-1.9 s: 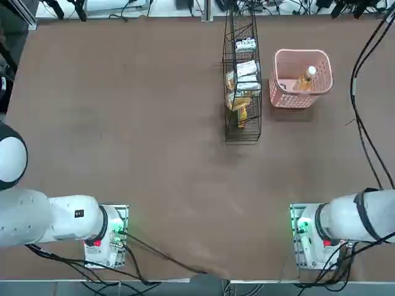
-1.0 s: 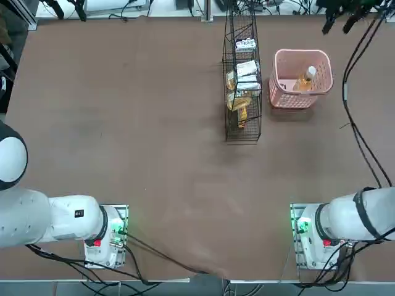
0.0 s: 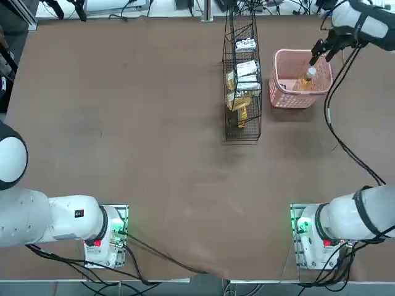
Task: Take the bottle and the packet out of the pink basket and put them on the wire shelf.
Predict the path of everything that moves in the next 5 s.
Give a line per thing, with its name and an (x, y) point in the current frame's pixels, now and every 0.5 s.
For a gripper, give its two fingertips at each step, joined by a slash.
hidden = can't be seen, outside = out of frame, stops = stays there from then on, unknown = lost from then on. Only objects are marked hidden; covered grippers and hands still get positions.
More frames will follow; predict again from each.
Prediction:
bottle of amber liquid: (304, 83) (304, 83) (304, 83) (304, 83) (304, 83) (304, 83) (304, 83) (304, 83) (304, 83) (310, 71) (316, 51)
right gripper: (311, 64)/(327, 61) (307, 68)/(322, 65) (304, 72)/(318, 68) (303, 75)/(318, 72) (302, 77)/(317, 75) (302, 79)/(316, 77) (302, 80)/(316, 78) (303, 80)/(314, 78) (303, 79)/(313, 78) (309, 65)/(320, 64) (315, 43)/(328, 42)

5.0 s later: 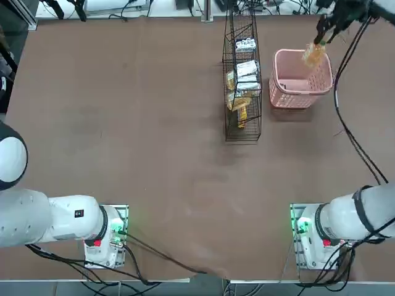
bottle of amber liquid: (316, 51) (301, 33) (286, 22) (274, 22) (264, 25) (254, 39) (247, 48) (245, 49) (243, 50) stops
right gripper: (315, 43)/(328, 42) (304, 23)/(315, 26) (292, 12)/(301, 18) (281, 12)/(288, 20) (271, 15)/(278, 24) (262, 27)/(268, 36) (256, 35)/(261, 44) (254, 36)/(260, 44) (252, 37)/(258, 45) (249, 37)/(257, 44) (247, 36)/(257, 43)

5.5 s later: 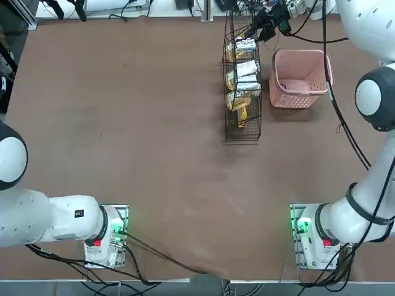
right gripper: (245, 36)/(256, 42) (245, 36)/(256, 43) (244, 37)/(256, 44) (244, 38)/(256, 44) (243, 38)/(256, 45) (243, 38)/(256, 45) (245, 36)/(256, 43) (249, 31)/(257, 39) (262, 24)/(267, 33) (279, 27)/(286, 33) (299, 34)/(308, 37)

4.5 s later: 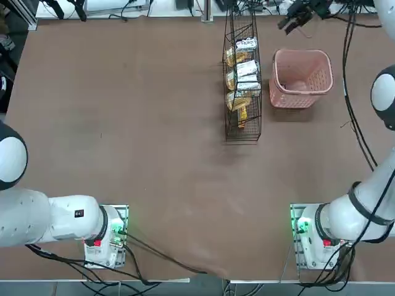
right gripper: (279, 27)/(286, 33) (299, 34)/(308, 37) (310, 43)/(321, 44) (305, 53)/(319, 54) (296, 62)/(311, 63) (289, 72)/(303, 74) (286, 79)/(298, 81) (282, 85)/(294, 88) (281, 85)/(293, 89) stops

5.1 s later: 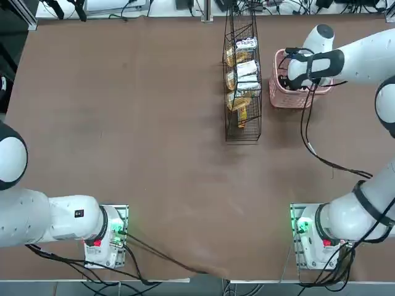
small white and blue packet: hidden hidden hidden hidden hidden hidden hidden hidden (289, 87) (295, 82) (304, 66)
right gripper: (280, 87)/(291, 91) (280, 88)/(290, 91) (280, 88)/(289, 92) (280, 88)/(289, 92) (280, 89)/(288, 92) (281, 89)/(287, 92) (281, 88)/(287, 91) (281, 87)/(288, 90) (285, 86)/(292, 88) (291, 81)/(300, 83) (299, 67)/(309, 68)

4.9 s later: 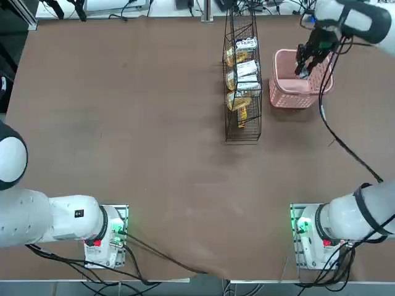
small white and blue packet: (302, 73) (310, 46) (300, 20) (290, 9) (279, 1) (264, 2) (252, 5) (244, 9) (242, 15) (241, 18) (240, 19)
right gripper: (297, 73)/(307, 75) (304, 47)/(315, 47) (292, 23)/(305, 22) (283, 15)/(296, 12) (272, 5)/(284, 4) (258, 2)/(270, 7) (250, 5)/(257, 13) (245, 9)/(250, 20) (243, 14)/(248, 25) (242, 16)/(247, 27) (241, 18)/(246, 29)

